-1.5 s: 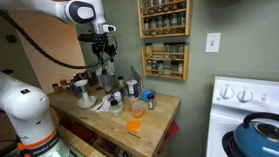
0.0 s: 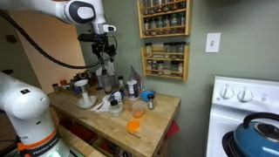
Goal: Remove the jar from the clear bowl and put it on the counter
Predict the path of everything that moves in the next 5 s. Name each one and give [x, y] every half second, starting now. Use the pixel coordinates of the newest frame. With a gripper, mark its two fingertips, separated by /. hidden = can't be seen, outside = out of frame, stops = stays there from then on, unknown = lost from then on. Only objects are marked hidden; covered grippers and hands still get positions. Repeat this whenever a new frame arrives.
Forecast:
gripper: [112, 62]/[101, 61] [112, 62]/[101, 61] [112, 62]/[101, 61] [112, 62]/[101, 61] [112, 62]/[101, 61] [112, 62]/[101, 61] [118, 65]/[108, 64] [124, 84]/[115, 84] [124, 85]/[114, 85] [116, 95]/[106, 92] [116, 102]/[107, 99]

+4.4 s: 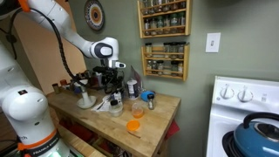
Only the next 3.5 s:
small spice jar with black lid: [115, 107] [115, 107] [115, 107] [115, 106] [120, 96] [124, 88] [125, 93] [126, 97]
gripper: [117, 93]/[107, 91] [116, 101]/[106, 98] [117, 105]/[108, 102] [117, 106]/[112, 105] [122, 96]/[116, 95] [125, 83]/[119, 83] [128, 90]/[122, 90] [128, 95]/[122, 94]

